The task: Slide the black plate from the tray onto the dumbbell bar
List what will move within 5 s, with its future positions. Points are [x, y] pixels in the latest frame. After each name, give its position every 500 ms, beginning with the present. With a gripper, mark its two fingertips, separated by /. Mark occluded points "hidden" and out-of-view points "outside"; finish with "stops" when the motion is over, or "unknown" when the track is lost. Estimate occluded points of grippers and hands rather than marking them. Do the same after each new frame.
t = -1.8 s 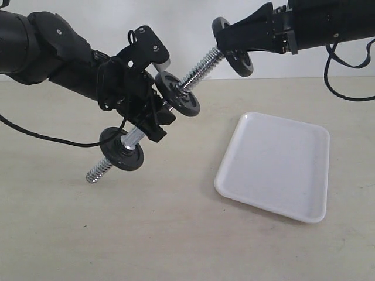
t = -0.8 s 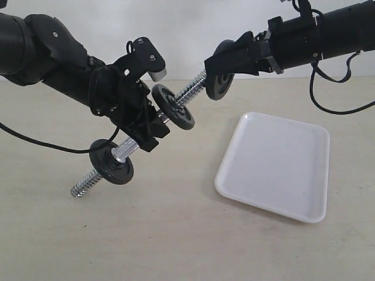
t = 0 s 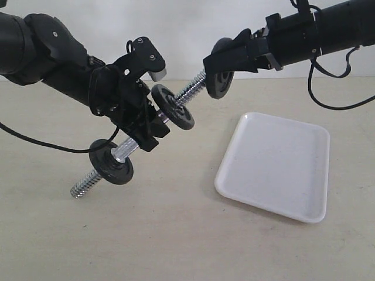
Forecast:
black weight plate: [220, 68] [223, 63] [223, 65] [234, 58] [244, 52] [254, 45] [240, 52] [232, 55] [231, 55] [230, 56] [229, 58]
robot's right gripper: [300, 56]/[319, 61] [302, 49]/[321, 53] [302, 52]/[322, 55] [302, 52]/[322, 55] [312, 44]/[330, 45] [335, 40]/[355, 43] [332, 44]/[350, 48] [313, 45]/[331, 47] [313, 41]/[331, 44] [303, 42]/[322, 44] [308, 47]/[327, 48]

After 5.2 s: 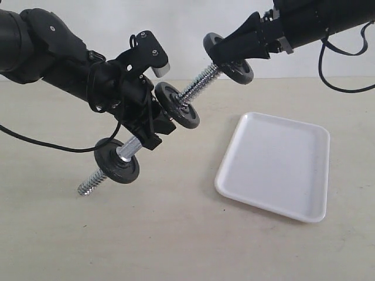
black weight plate: [229, 59] [229, 56] [230, 54] [230, 54] [230, 54] [228, 59] [225, 67] [213, 78] [200, 91] [196, 108] [197, 115]
chrome dumbbell bar with black plates: [149, 130] [149, 130] [149, 129] [150, 130] [150, 130] [154, 129] [158, 129] [158, 129] [156, 129] [149, 139] [148, 143]
robot's left gripper: [68, 95]/[77, 101] [68, 94]/[77, 101] [68, 94]/[77, 100] [68, 92]/[76, 98] [69, 93]/[77, 100] [72, 90]/[80, 96] [76, 89]/[84, 96] [76, 90]/[84, 96] [76, 90]/[84, 97] [75, 99]/[82, 106] [75, 106]/[83, 113]
robot's right gripper: [308, 47]/[327, 49] [308, 46]/[327, 50] [310, 40]/[329, 43] [310, 44]/[329, 46] [310, 43]/[329, 45] [310, 43]/[329, 45] [307, 51]/[324, 54] [290, 63]/[306, 65] [275, 73]/[293, 71] [267, 86]/[284, 86] [267, 95]/[284, 92]

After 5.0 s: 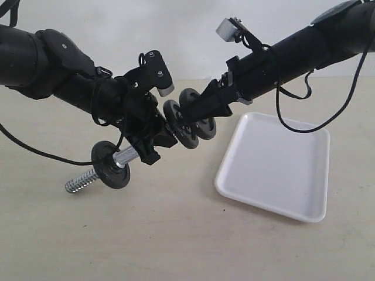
black weight plate: [197, 114] [196, 124] [194, 132] [189, 133] [184, 128] [185, 130] [187, 131] [186, 132] [181, 140] [179, 136] [175, 129]
chrome dumbbell bar with black plates: [148, 143] [144, 152] [141, 157] [136, 158] [133, 156] [134, 156] [136, 156] [136, 157] [137, 162] [136, 159] [132, 154]
robot's left gripper: [75, 105]/[83, 113] [75, 115]/[82, 123] [75, 115]/[82, 123] [70, 120]/[77, 128] [68, 117]/[75, 124] [69, 119]/[76, 126] [70, 120]/[78, 127] [70, 120]/[78, 127] [74, 122]/[81, 129] [72, 119]/[79, 125] [63, 111]/[72, 117]
robot's right gripper: [267, 94]/[283, 92] [264, 104]/[279, 99] [264, 106]/[278, 98] [250, 116]/[264, 102] [250, 112]/[265, 97] [251, 113]/[266, 98] [252, 114]/[268, 99] [252, 114]/[268, 99] [248, 112]/[271, 97] [262, 93]/[290, 71] [281, 74]/[316, 51]

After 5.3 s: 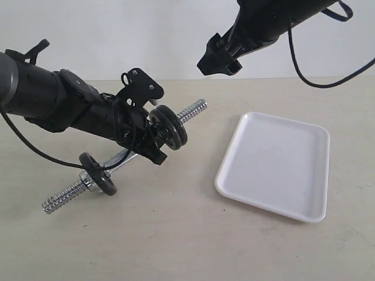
black weight plate: [172, 125] [194, 106] [199, 108] [205, 111] [210, 114] [212, 114] [211, 112] [206, 110] [202, 108] [198, 105] [195, 103]
chrome dumbbell bar with black plates: [129, 152] [157, 134] [164, 134] [170, 135] [175, 136] [177, 136] [176, 135] [172, 132] [167, 129] [163, 126] [161, 124]
robot's left gripper: [62, 116]/[71, 121] [77, 97]/[86, 99] [88, 99]/[97, 100] [94, 99]/[103, 100] [94, 99]/[103, 100] [91, 87]/[107, 88] [87, 80]/[109, 80] [83, 65]/[106, 64] [67, 63]/[92, 63] [39, 82]/[64, 80] [45, 99]/[69, 97]
robot's right gripper: [293, 67]/[333, 46] [303, 41]/[350, 20] [303, 41]/[350, 21] [303, 41]/[350, 21] [303, 41]/[350, 21] [303, 41]/[350, 21] [303, 41]/[350, 21] [303, 41]/[350, 21] [301, 47]/[347, 27] [303, 44]/[349, 23] [303, 44]/[350, 23]

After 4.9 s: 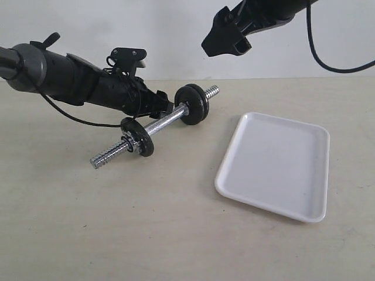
robot's left gripper: [45, 99]/[70, 97] [45, 99]/[69, 97] [42, 91]/[67, 88] [33, 72]/[59, 69] [1, 1]/[32, 4] outside outside outside outside outside outside
robot's right gripper: [303, 44]/[350, 23] [303, 44]/[350, 23] [303, 44]/[350, 23] [303, 44]/[350, 23] outside outside outside outside outside stops

